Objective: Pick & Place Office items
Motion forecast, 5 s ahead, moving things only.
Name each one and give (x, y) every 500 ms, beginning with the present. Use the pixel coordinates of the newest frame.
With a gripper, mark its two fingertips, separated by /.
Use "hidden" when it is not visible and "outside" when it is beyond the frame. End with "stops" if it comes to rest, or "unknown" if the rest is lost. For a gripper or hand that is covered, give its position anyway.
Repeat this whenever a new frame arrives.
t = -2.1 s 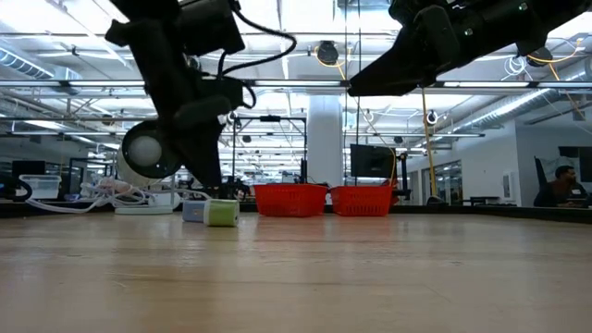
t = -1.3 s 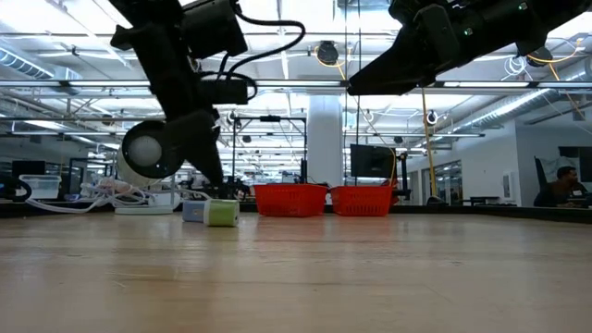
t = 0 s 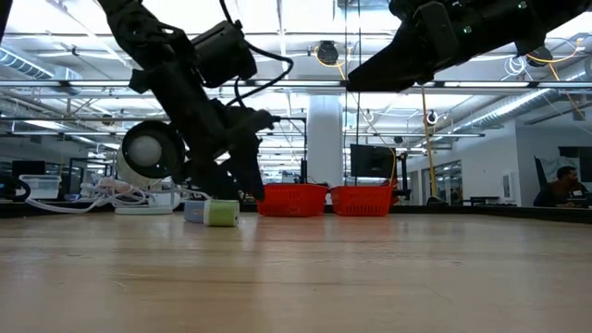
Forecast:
blue USB charger: (198, 211) (163, 211) (163, 212) (163, 212) (164, 211) (164, 210) (164, 210) (162, 203) (162, 209) (169, 208) (178, 204)
green and white USB charger: (221, 213) (191, 213) stops
robot's left gripper: (244, 208)/(263, 200) (200, 223)/(218, 215) (188, 174)/(203, 171) (169, 198)/(179, 202) (171, 202)/(178, 207) (177, 196)/(176, 203) (172, 200)/(174, 204) (153, 204)/(153, 210) (161, 204)/(166, 208) (165, 214)/(170, 216) (183, 208)/(188, 210)

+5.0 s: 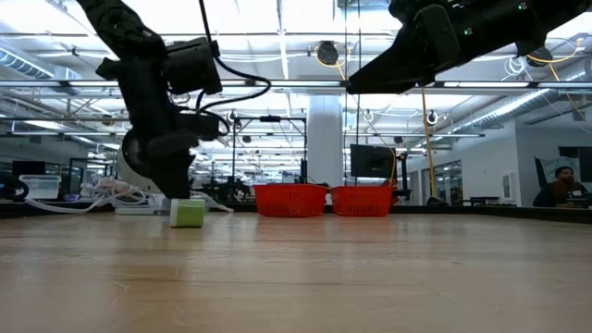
blue USB charger: (178, 204) (255, 154) (286, 156) (297, 173) (298, 180) hidden hidden hidden hidden hidden hidden
robot's left gripper: (183, 208)/(188, 210) (255, 159)/(264, 158) (286, 154)/(298, 152) (292, 179)/(306, 177) (291, 181)/(307, 180) (291, 180)/(311, 178) (284, 152)/(302, 151) (252, 136)/(266, 129) (239, 137)/(249, 130) (213, 161)/(226, 158) (200, 152)/(212, 149)
robot's right gripper: (353, 80)/(351, 88) (353, 80)/(351, 88) (353, 80)/(351, 88) (353, 83)/(351, 90) (353, 83)/(352, 90) (353, 83)/(352, 90) (354, 84)/(352, 91) (356, 79)/(353, 87) (420, 10)/(411, 34) (471, 24)/(449, 44) (487, 60)/(461, 78)

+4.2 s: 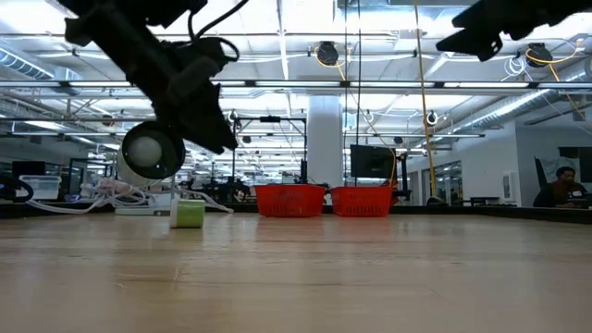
green and white USB charger: (187, 214) (187, 214) (187, 214) (187, 214) (188, 214) (207, 215) (235, 217) (235, 217) (236, 217) (244, 201) (270, 117)
robot's left gripper: (226, 148)/(239, 144) (211, 158)/(225, 154) (202, 134)/(215, 125) (201, 135)/(212, 121) (191, 187)/(194, 178) (181, 223)/(182, 217) (238, 177)/(229, 157) (248, 195)/(227, 201) (252, 210)/(237, 218) (256, 205)/(251, 209) (272, 115)/(278, 112)
robot's right gripper: (450, 19)/(437, 41) (482, 42)/(456, 60) (486, 71)/(461, 87) (485, 84)/(460, 99) stops

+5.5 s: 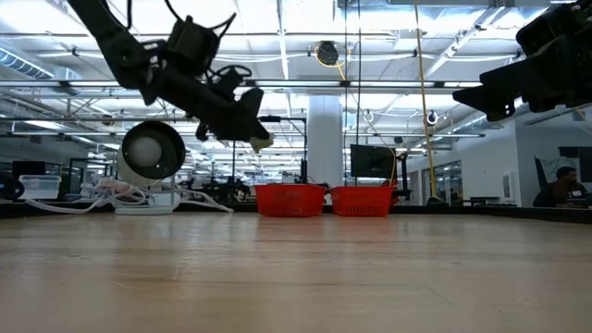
green and white USB charger: (261, 140) (277, 166) hidden hidden hidden hidden hidden hidden hidden hidden hidden
robot's left gripper: (261, 137)/(269, 135) (277, 164)/(285, 163) (276, 177)/(286, 176) (272, 180)/(285, 179) (277, 166)/(290, 163) (251, 74)/(255, 58) (199, 63)/(195, 42) (179, 99)/(169, 80) (151, 80)/(141, 63) (149, 90)/(139, 76) (151, 88)/(139, 75)

